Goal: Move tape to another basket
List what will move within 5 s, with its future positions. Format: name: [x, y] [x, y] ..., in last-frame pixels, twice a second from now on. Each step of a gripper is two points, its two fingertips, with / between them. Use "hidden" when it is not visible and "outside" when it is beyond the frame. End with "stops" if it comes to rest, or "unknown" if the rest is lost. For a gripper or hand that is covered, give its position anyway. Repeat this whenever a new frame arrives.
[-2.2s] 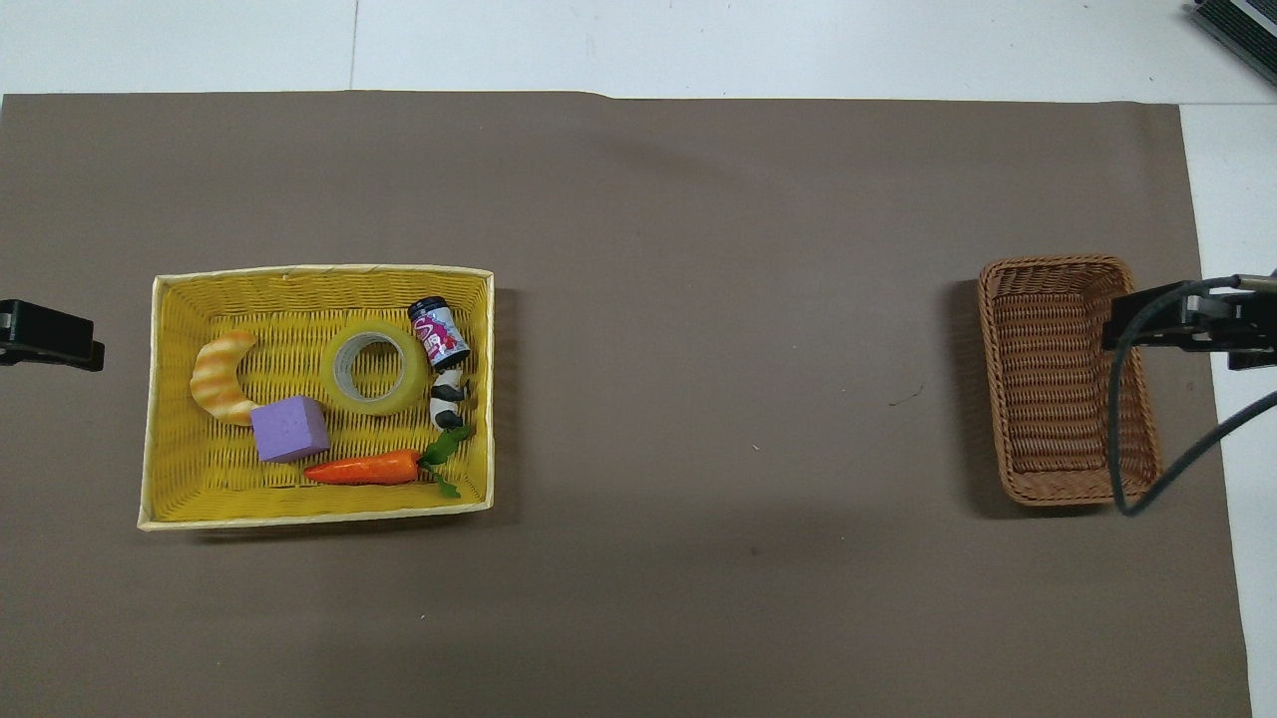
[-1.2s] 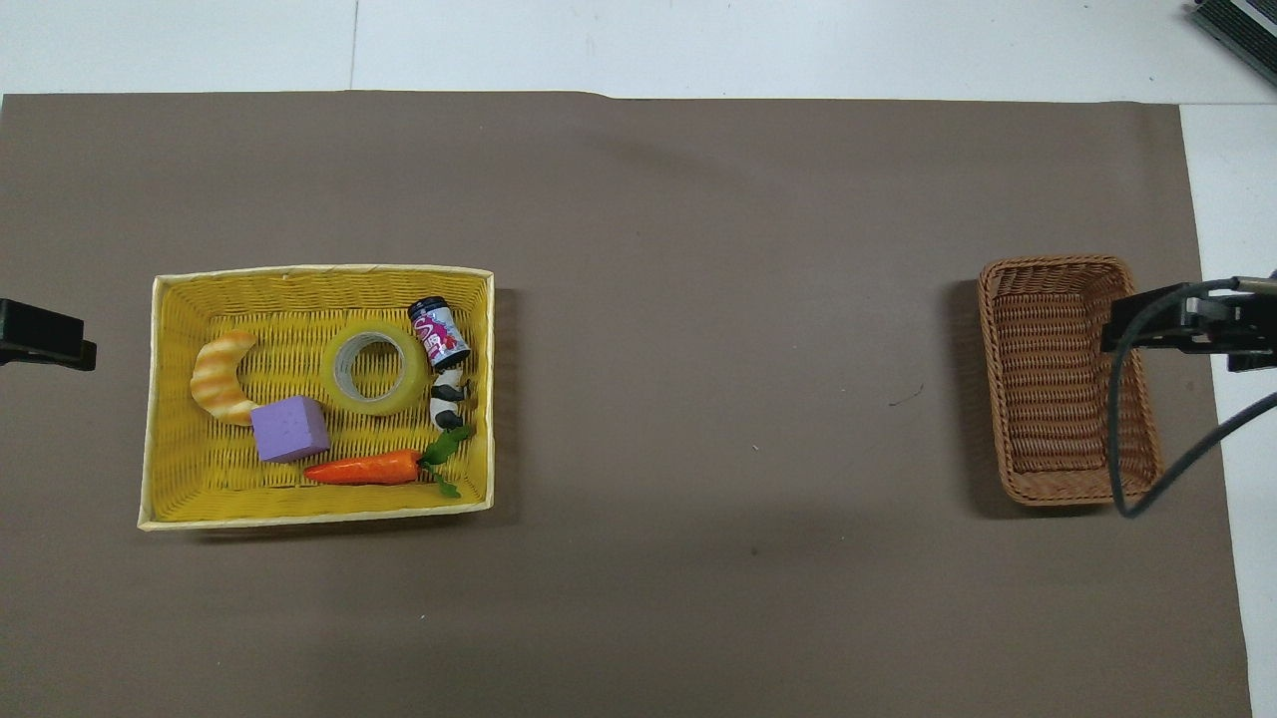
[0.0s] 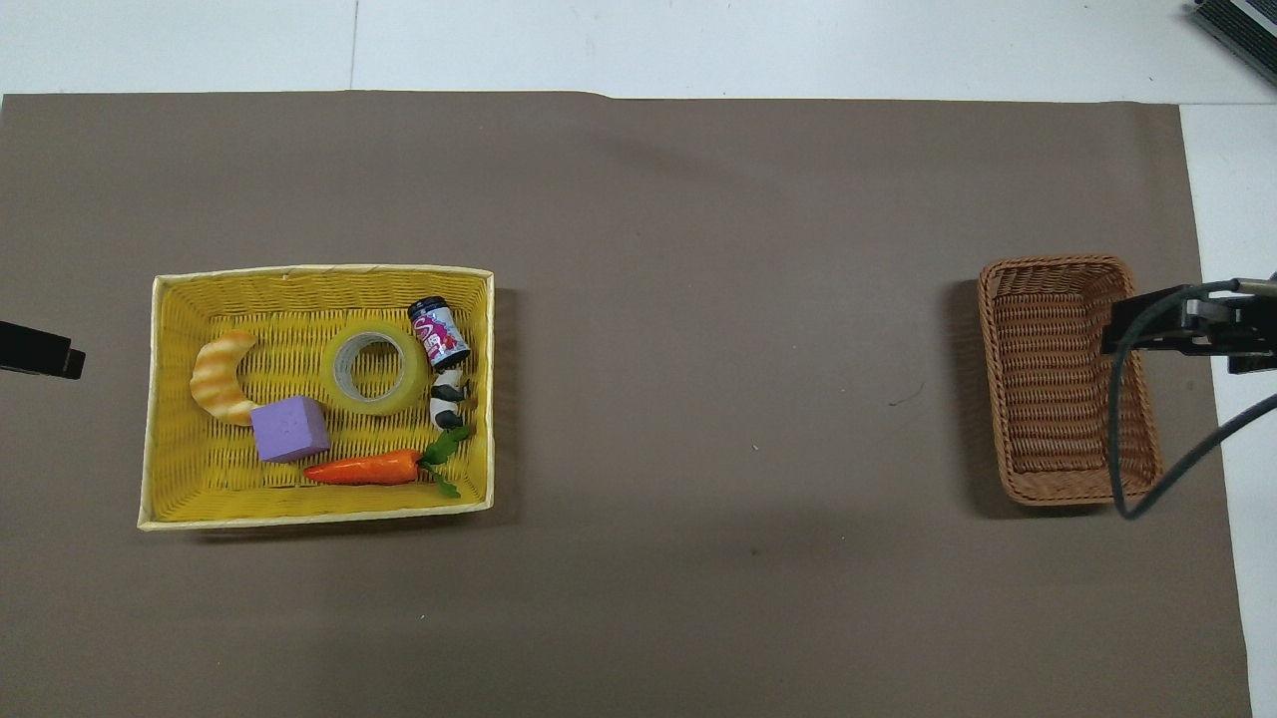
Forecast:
yellow tape roll: [373, 369] [373, 369] [373, 369] [373, 369] [373, 370] [364, 373] [337, 330] [436, 331] [592, 363] [691, 369] [720, 365]
robot's left gripper: [65, 362]/outside [86, 379]/[2, 344] [152, 349]/[82, 323] [319, 340]/[254, 329] [345, 373]/[315, 370] [336, 370]/[319, 368] [298, 326]/[280, 327] [399, 327]/[380, 331] [560, 365]/[541, 368] [667, 369]/[648, 373] [679, 363]/[659, 370]
robot's right gripper: [1232, 357]/[1113, 339] [1232, 358]/[1113, 340] [1231, 360]/[1112, 342] [1232, 360]/[1113, 342] [1232, 360]/[1113, 342] [1232, 360]/[1113, 342] [1155, 363]/[1047, 348] [960, 347]/[863, 347] [793, 375]/[709, 372] [760, 384]/[682, 377] [738, 380]/[720, 378]

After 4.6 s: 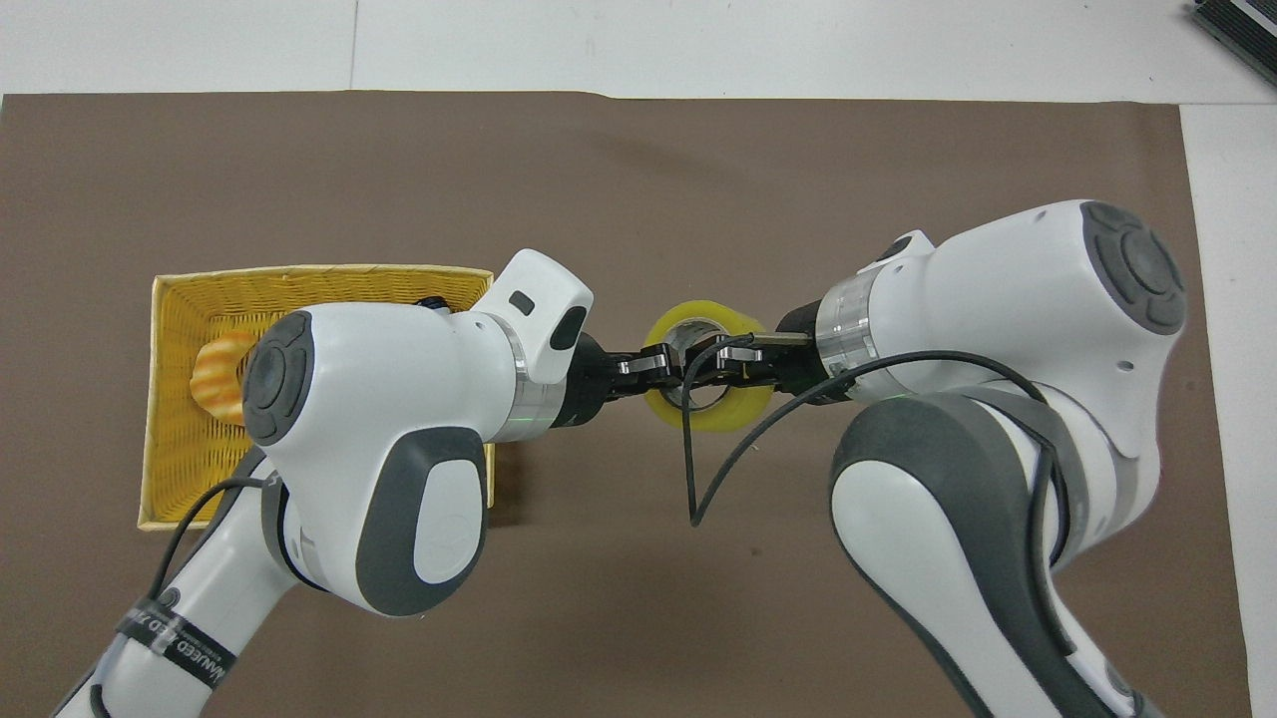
yellow tape roll: [708, 365] [724, 365] [880, 378] [1047, 383] [1092, 375] [1091, 366] [1073, 371] [1063, 379] stops
robot's left gripper: [674, 369]/[655, 374] [687, 355]/[660, 365] [682, 292]/[621, 346] [555, 264]/[487, 307] [358, 270]/[275, 289] [212, 274]/[119, 281] [133, 293]/[20, 290] [128, 322]/[14, 316] [119, 322]/[5, 317] stops
robot's right gripper: [753, 382]/[690, 376] [744, 382]/[743, 382] [860, 383]/[860, 383] [1066, 407]/[1066, 407] [1102, 395]/[1102, 395] [1088, 376]/[1088, 376] [1071, 382]/[1069, 381] [1085, 387]/[1056, 373] [1166, 325]/[1113, 313] [1122, 284]/[1043, 273] [1112, 321]/[1020, 299]

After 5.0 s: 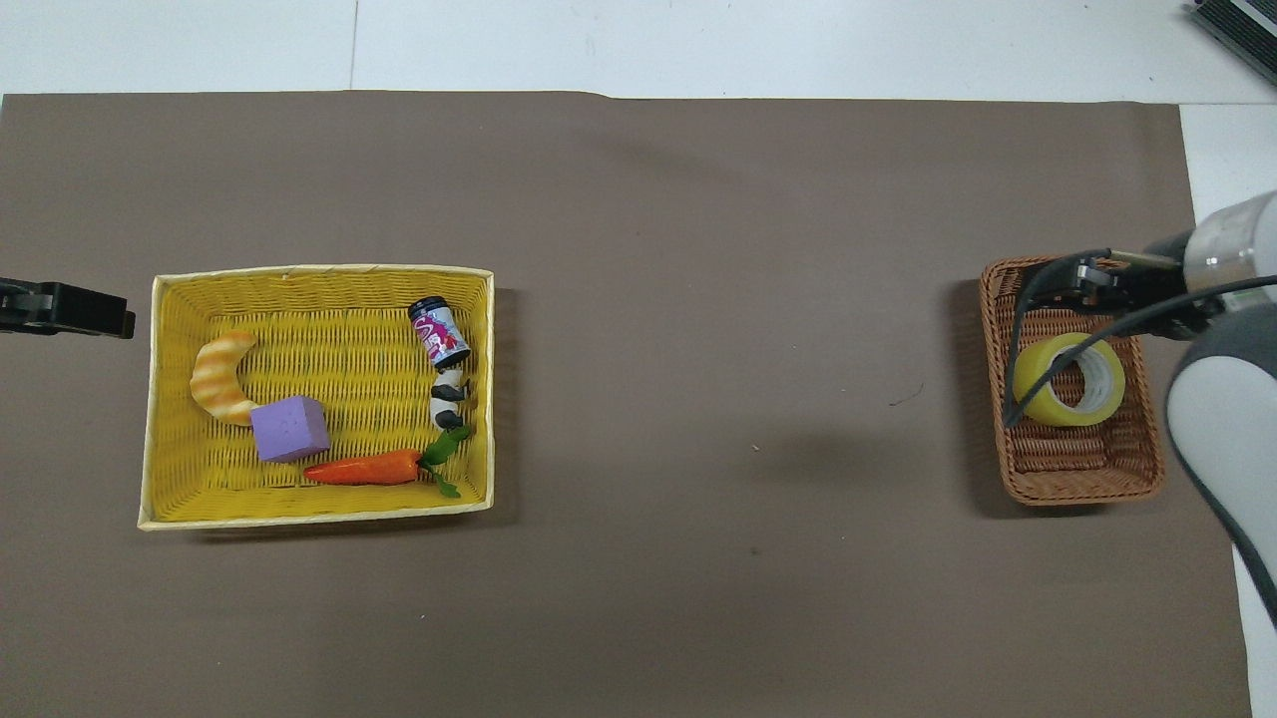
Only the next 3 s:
robot's right gripper: [1112, 321]/[1020, 299] [1249, 364]/[1136, 336] [1256, 369]/[1139, 344] outside/[1159, 381] outside/[1155, 377] [1275, 385]/[1154, 368] [1258, 380]/[1137, 366]

